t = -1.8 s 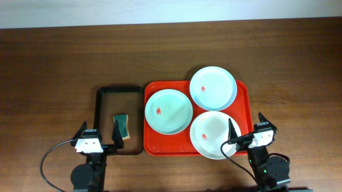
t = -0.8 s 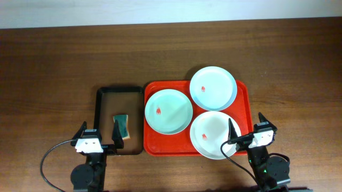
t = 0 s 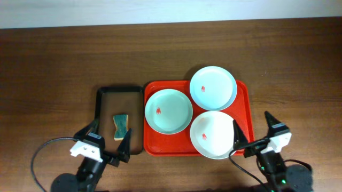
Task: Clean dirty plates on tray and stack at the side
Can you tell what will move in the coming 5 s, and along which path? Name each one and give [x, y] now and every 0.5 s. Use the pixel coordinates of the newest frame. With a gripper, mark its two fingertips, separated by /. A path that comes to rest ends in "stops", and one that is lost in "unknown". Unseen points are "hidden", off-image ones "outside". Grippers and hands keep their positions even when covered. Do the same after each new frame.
green and yellow sponge: [121, 127] [121, 127] [121, 127] [121, 127] [121, 127] [121, 127] [121, 127] [121, 127] [121, 127] [121, 127] [119, 117]
robot's left gripper: [100, 117]/[129, 127] [104, 98]/[130, 95] [121, 110]/[129, 109] [118, 111]/[130, 109] [118, 111]/[130, 109] [112, 112]/[137, 108] [112, 112]/[137, 108] [112, 112]/[137, 108] [115, 107]/[134, 104] [118, 126]/[124, 125] [120, 124]/[120, 124]
robot's right gripper: [235, 120]/[265, 112] [198, 92]/[219, 92] [197, 90]/[202, 90] [191, 103]/[196, 103] [192, 109]/[194, 109] [191, 109]/[194, 108] [189, 110]/[194, 109] [192, 109]/[193, 109] stops

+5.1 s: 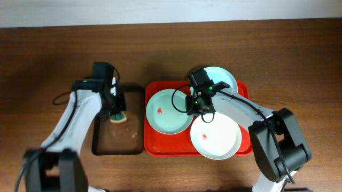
green and yellow sponge: [118, 114] [114, 111] [120, 110] [149, 106] [159, 111] [157, 105] [159, 110] [154, 114] [141, 116] [128, 119] [124, 123]
robot's left gripper: [118, 112]/[118, 112] [114, 107]/[114, 107] [114, 107]/[114, 107] [150, 102]/[150, 102] [161, 107]/[161, 107] [159, 99]/[159, 99] [167, 105]/[167, 105] [168, 112]/[168, 112] [162, 111]/[162, 111] [138, 109]/[138, 109] [113, 126]/[128, 123]

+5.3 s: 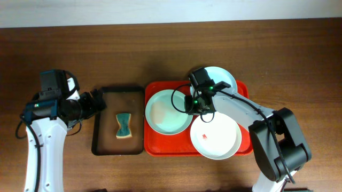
pale green plate: [169, 112] [168, 113] [150, 91] [122, 80] [109, 78] [114, 81] [172, 86] [244, 92] [273, 94] stops
white plate: [215, 135] [215, 135] [215, 135] [215, 135] [215, 135] [215, 135] [215, 135] [215, 135] [215, 135] [203, 133] [183, 125]
light blue plate: [213, 89] [213, 89] [213, 89] [213, 89] [213, 89] [213, 89] [213, 89] [213, 89] [213, 89] [213, 85] [214, 82]
robot's right gripper: [187, 110]/[192, 110] [190, 110]/[190, 110] [171, 89]/[171, 89] [149, 72]/[149, 72] [126, 59]/[126, 59] [125, 62]/[125, 61] [194, 72]/[194, 72] [283, 108]/[283, 108] [243, 97]/[260, 107] [236, 131]/[241, 132] [196, 123]/[196, 123]

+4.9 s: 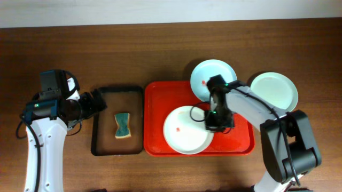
white plate: [189, 130] [175, 117] [177, 116] [177, 116] [177, 116] [177, 115] [177, 115] [176, 115] [175, 116] stops
green and yellow sponge: [123, 125] [123, 125] [123, 125] [123, 125] [123, 125] [123, 126] [123, 126] [122, 120] [121, 113] [135, 108] [165, 105]
robot's left gripper: [80, 117]/[104, 102] [81, 117]/[104, 102] [81, 117]/[104, 102] [81, 117]/[104, 102] [81, 117]/[104, 102] [80, 108]/[103, 94] [119, 129]/[129, 127] [120, 124]/[126, 123] [116, 97]/[116, 97] [135, 87]/[135, 87] [166, 103]/[166, 103]
robot's right gripper: [212, 132]/[212, 132] [198, 118]/[201, 119] [198, 114]/[204, 114] [200, 113]/[203, 113] [200, 113]/[202, 113] [201, 113]/[201, 113] [201, 113]/[201, 113] [201, 113]/[201, 113] [201, 114]/[201, 114] [197, 116]/[197, 116] [196, 117]/[196, 117]

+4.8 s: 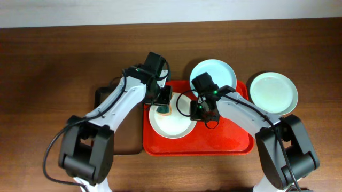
green and yellow sponge: [164, 107] [166, 103] [167, 103] [157, 109] [159, 116] [160, 117] [158, 114] [156, 114] [164, 116] [163, 113] [157, 117]
robot's left gripper: [166, 102]/[166, 102] [168, 98]/[168, 98] [169, 97]/[169, 97] [160, 104]/[160, 104] [162, 111]/[162, 111] [158, 100]/[158, 100] [177, 117]/[177, 117] [160, 109]/[160, 109] [167, 113]/[167, 113] [163, 108]/[164, 108] [160, 111]/[160, 111]

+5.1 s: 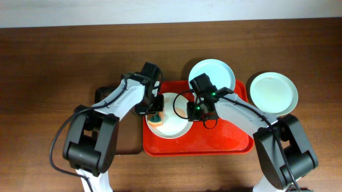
white plate: [169, 115] [169, 115] [169, 115] [169, 116] [168, 121] [164, 95] [153, 89] [137, 95] [134, 98] [182, 91] [230, 85]
green and yellow sponge: [156, 118] [158, 122] [117, 128] stops
robot's left gripper: [157, 113]/[157, 113] [161, 114]/[161, 114] [116, 122]/[116, 122] [97, 98]/[124, 91] [73, 106]/[100, 94] stops
robot's right gripper: [192, 117]/[192, 117] [192, 117]/[192, 117] [192, 117]/[192, 117] [190, 119]/[193, 119] [191, 119]/[191, 119] [194, 105]/[194, 105] [164, 86]/[164, 86] [152, 90]/[152, 90] [137, 98]/[137, 98] [138, 96]/[138, 96] [195, 73]/[195, 73]

